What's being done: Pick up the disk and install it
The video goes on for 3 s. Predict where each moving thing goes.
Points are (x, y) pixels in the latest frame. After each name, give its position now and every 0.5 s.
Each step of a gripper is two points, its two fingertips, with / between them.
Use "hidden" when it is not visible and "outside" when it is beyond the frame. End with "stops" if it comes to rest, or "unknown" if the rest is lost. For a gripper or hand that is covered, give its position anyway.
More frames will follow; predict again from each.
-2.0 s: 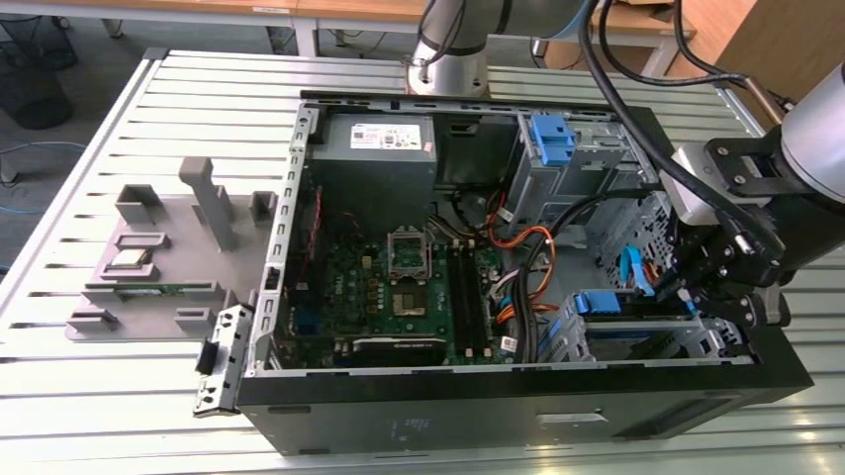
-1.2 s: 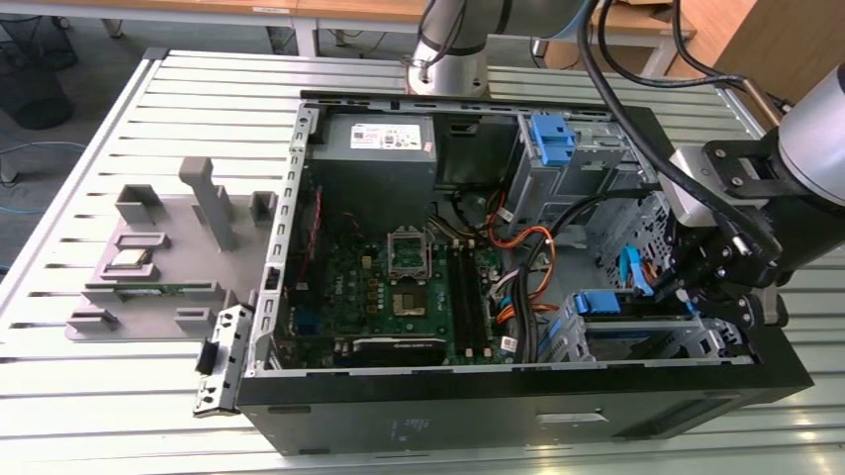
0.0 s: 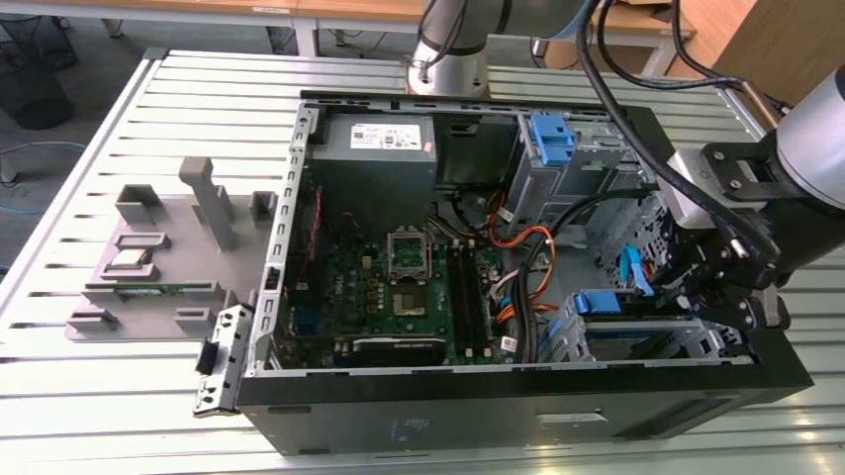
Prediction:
gripper: (659, 284)/(665, 302) (660, 281)/(668, 301) (667, 273)/(675, 294) stops

